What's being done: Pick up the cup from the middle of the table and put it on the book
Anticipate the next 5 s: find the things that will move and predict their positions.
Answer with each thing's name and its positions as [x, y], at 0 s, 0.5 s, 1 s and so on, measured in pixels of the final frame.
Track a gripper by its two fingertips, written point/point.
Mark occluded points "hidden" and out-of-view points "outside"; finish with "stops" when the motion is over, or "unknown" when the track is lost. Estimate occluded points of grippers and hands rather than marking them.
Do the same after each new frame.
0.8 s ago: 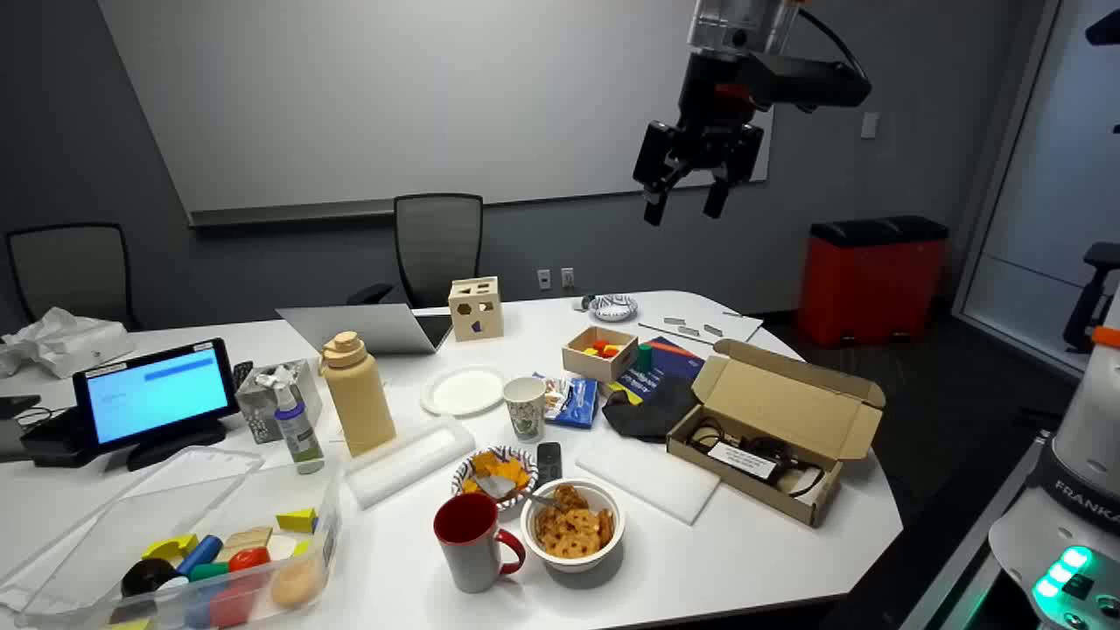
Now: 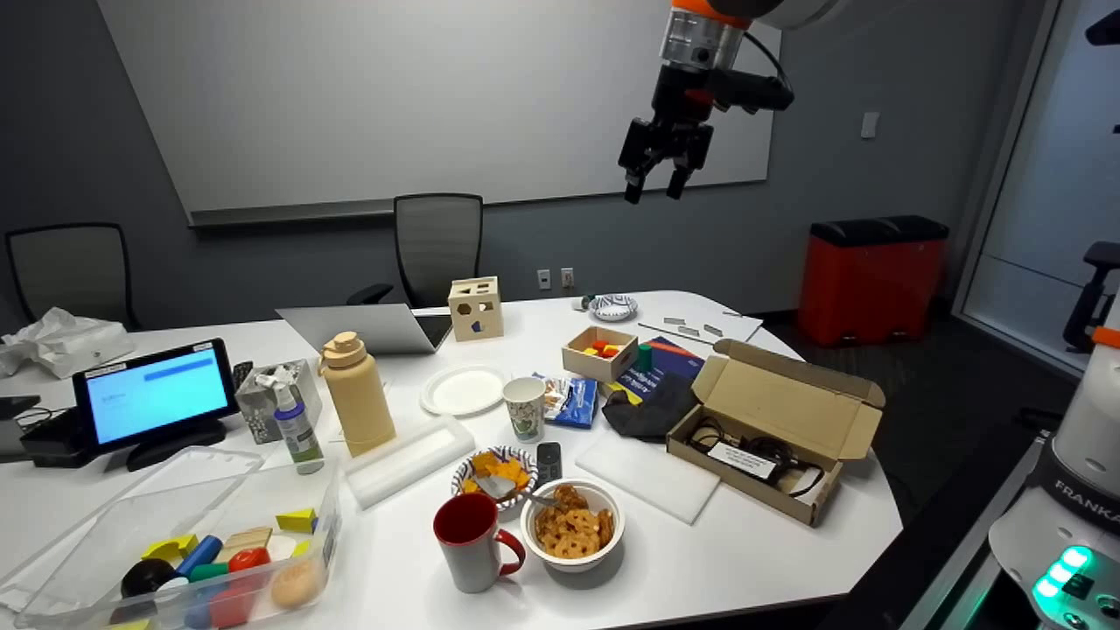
patterned paper cup: [525, 408] [525, 408] [525, 408] [525, 408] [525, 408] [525, 408] [525, 408] [526, 408] [520, 405] [507, 385] [508, 340]
gripper: [671, 200]/[633, 205] [628, 245]/[599, 252] [588, 296]/[558, 304] [565, 332]/[535, 342] [567, 363]/[540, 376] [563, 362]/[536, 376] [564, 372]/[536, 386] [559, 382]/[535, 394] [543, 390]/[537, 393] [516, 381]/[515, 381] [522, 325]/[521, 325]

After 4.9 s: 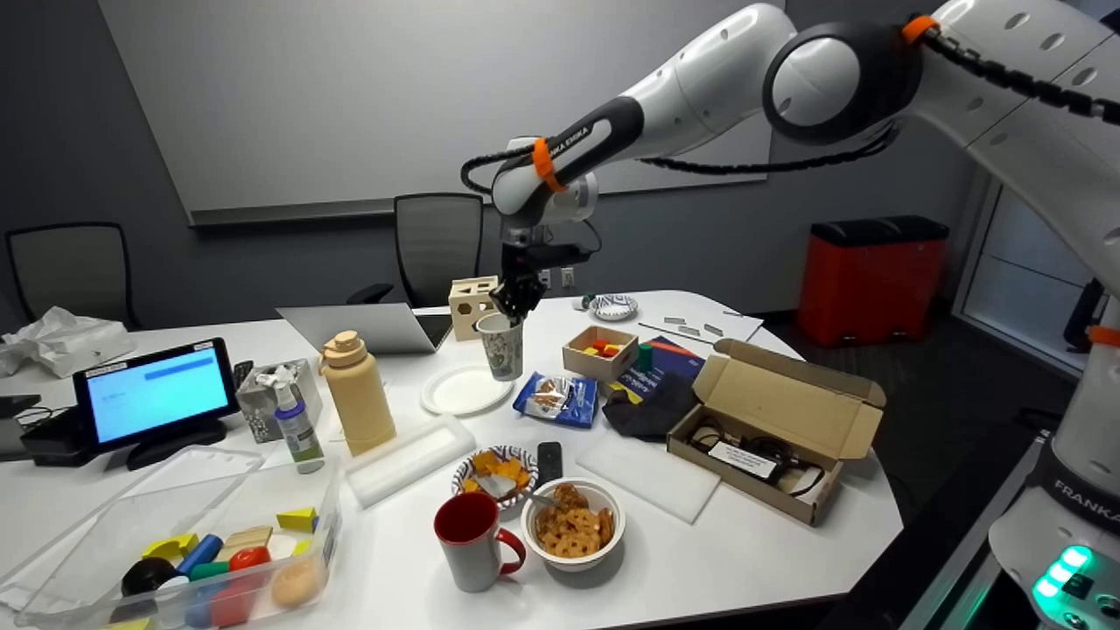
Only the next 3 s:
patterned paper cup: [502, 345] [546, 308] [608, 293] [669, 311] [667, 318] [647, 326] [638, 339]
gripper: [518, 334]/[517, 334] [554, 286]/[553, 286] [627, 283]/[625, 283] [695, 304]/[693, 304] [691, 306]/[690, 306] [662, 319]/[661, 319] [655, 329]/[654, 329]

